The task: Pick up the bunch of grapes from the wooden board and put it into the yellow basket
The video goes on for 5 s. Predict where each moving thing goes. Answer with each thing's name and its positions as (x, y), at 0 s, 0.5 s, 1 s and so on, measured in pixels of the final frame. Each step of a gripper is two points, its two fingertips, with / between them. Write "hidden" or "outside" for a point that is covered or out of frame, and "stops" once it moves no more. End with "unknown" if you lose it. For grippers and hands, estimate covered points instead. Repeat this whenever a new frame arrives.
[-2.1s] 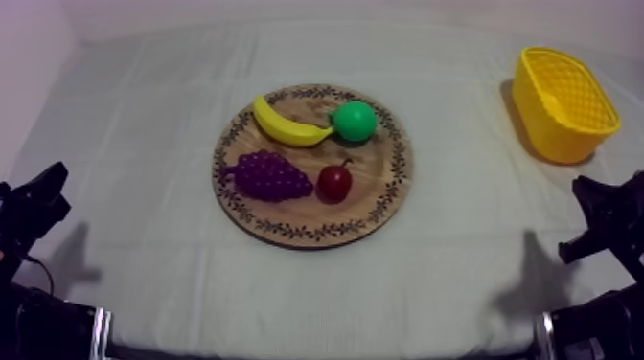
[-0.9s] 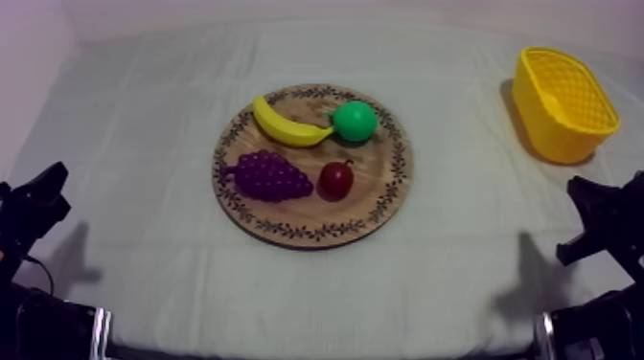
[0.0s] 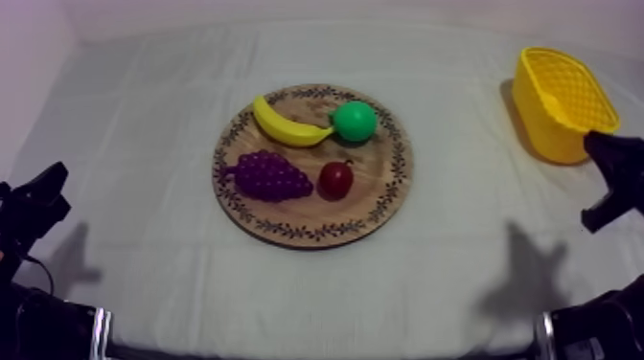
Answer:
robot's right gripper: (593, 146)/(594, 145) (580, 45)/(581, 44) (506, 17)/(506, 16) (411, 22)/(411, 20) (334, 37)/(335, 36) (308, 66)/(308, 65) (307, 87)/(312, 74) (293, 130)/(308, 70) (286, 153)/(302, 87) (275, 177)/(292, 118) (273, 197)/(288, 143)

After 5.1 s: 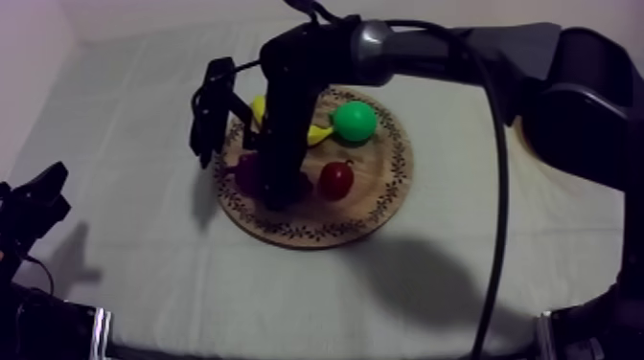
purple bunch of grapes: (269, 177) (268, 170) (289, 110) (336, 47) (387, 5) hidden (573, 18) (569, 67) (556, 104) hidden (567, 130)
robot's right gripper: (272, 199)/(286, 146) (270, 182)/(281, 143) (289, 147)/(301, 107) (332, 61)/(351, 22) outside outside (564, 4)/(600, 5) (565, 56)/(601, 56) (556, 66)/(600, 67) (581, 52)/(625, 55) (611, 52)/(641, 53)

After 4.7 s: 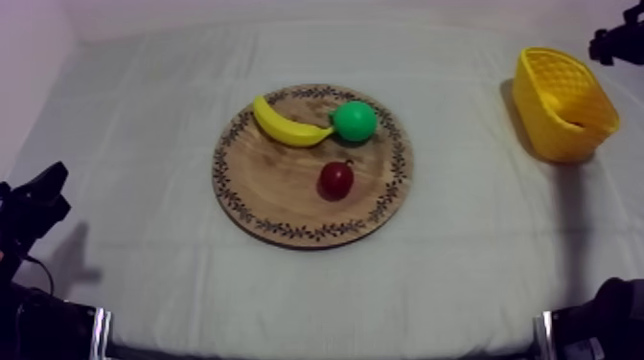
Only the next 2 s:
robot's right gripper: (595, 46)/(635, 48) (617, 67)/(637, 67) (618, 123)/(619, 123) (605, 165)/(606, 165) (602, 182)/(603, 182)

